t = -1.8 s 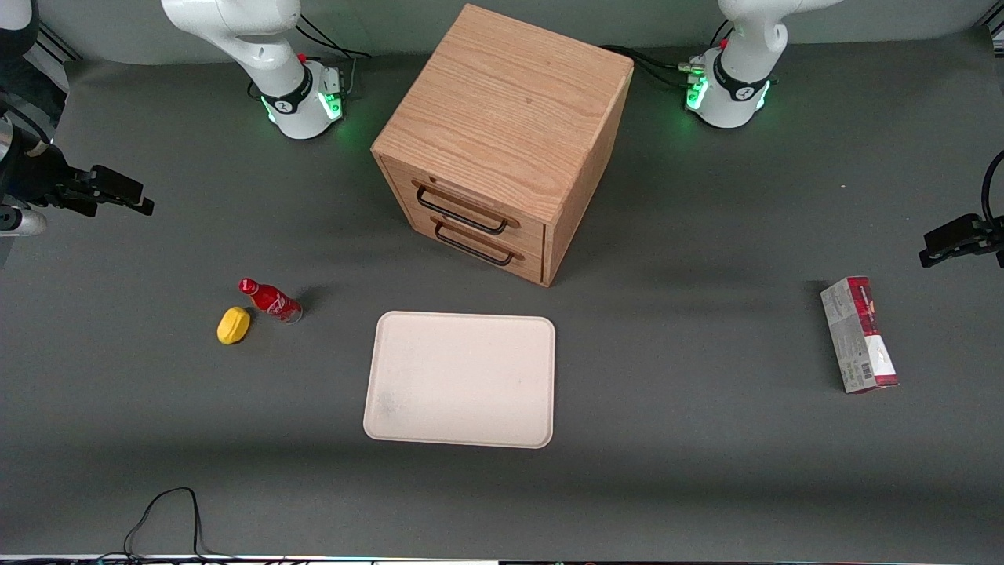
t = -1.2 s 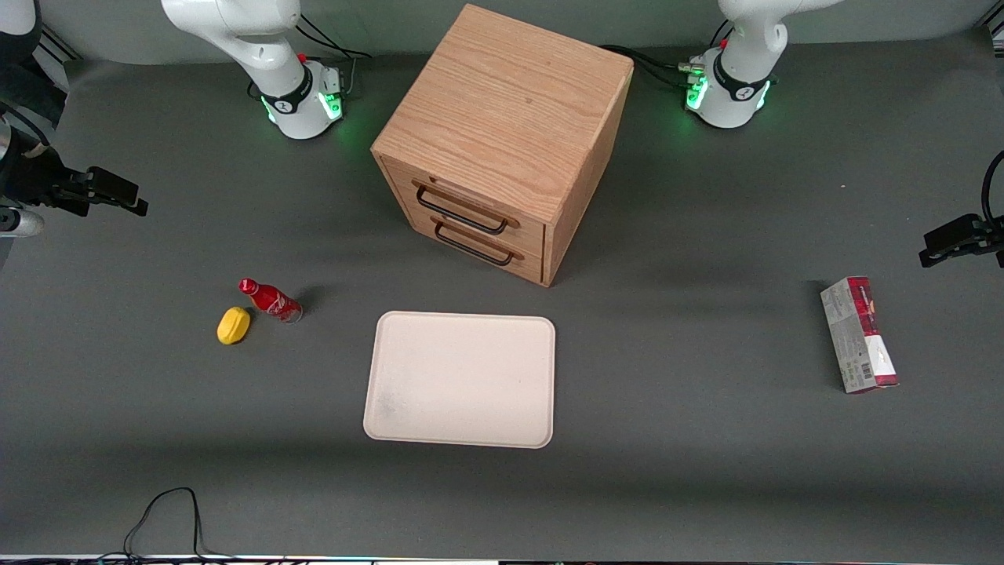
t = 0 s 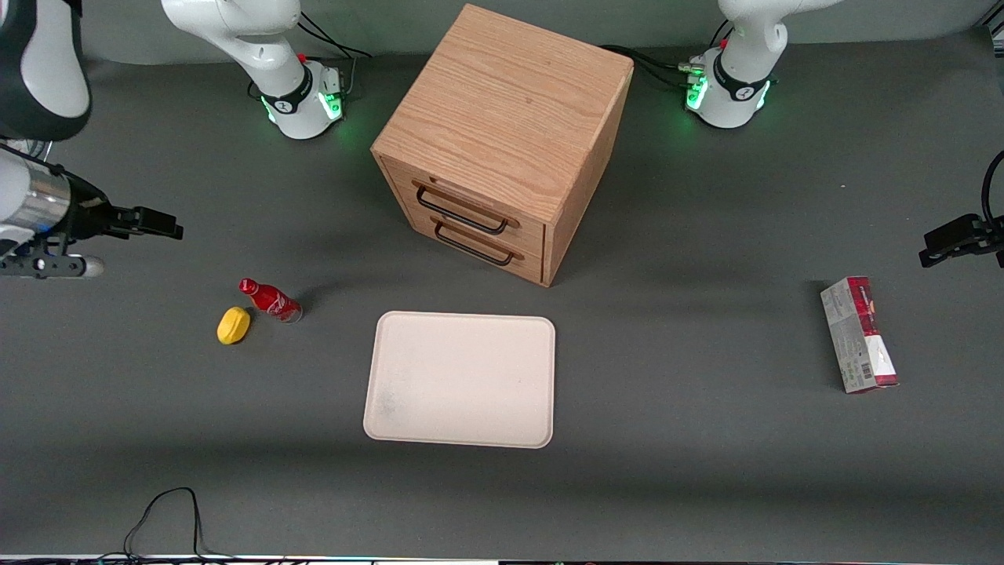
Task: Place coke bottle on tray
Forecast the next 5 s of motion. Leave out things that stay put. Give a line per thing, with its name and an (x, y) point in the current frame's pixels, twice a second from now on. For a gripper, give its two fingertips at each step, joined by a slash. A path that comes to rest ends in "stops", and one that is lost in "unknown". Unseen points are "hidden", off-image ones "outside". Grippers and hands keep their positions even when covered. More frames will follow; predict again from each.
red coke bottle: (273, 301) (273, 301) (273, 301) (273, 301) (273, 301) (273, 301) (273, 301) (273, 301) (273, 299) (270, 289) (228, 266)
gripper: (131, 234)/(180, 234) (170, 255)/(215, 256) (197, 267)/(241, 269) (213, 280)/(256, 283) (227, 292)/(269, 296) (233, 293)/(274, 296) (235, 294)/(271, 296) (239, 293)/(269, 294) (249, 293)/(264, 293) (243, 281)/(258, 281) (192, 250)/(209, 251)

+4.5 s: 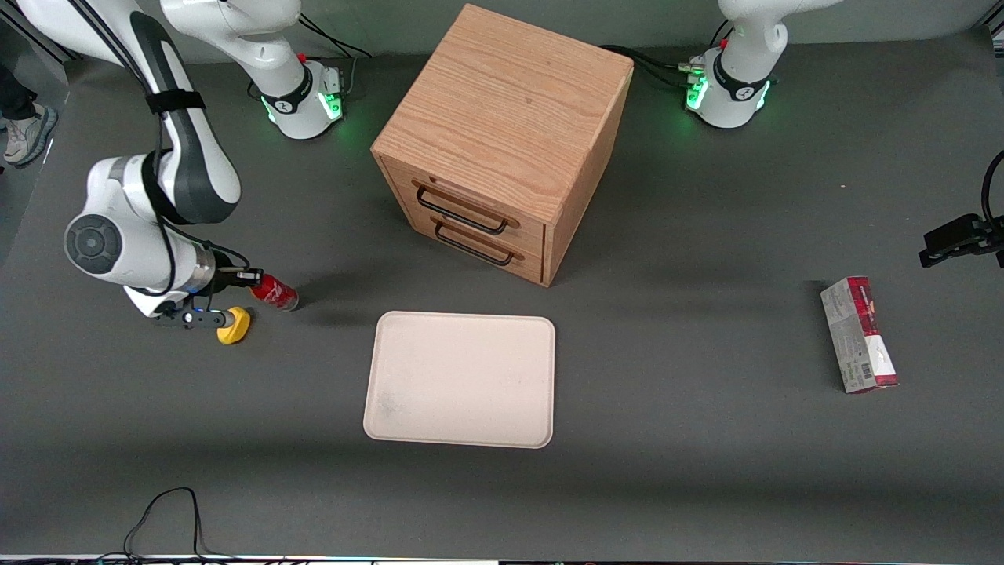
red coke bottle: (271, 290) (229, 266) (209, 284) (230, 329) (280, 366) (330, 402) (366, 401) (373, 398) stops
gripper: (244, 282)/(259, 283) (195, 252)/(212, 253) (164, 263)/(182, 264) (199, 340)/(217, 343) (275, 392)/(293, 394) (311, 397)/(327, 401) (348, 389)/(364, 393) (352, 390)/(368, 394) (339, 387)/(378, 396) (316, 372)/(364, 381) (220, 316)/(271, 318)

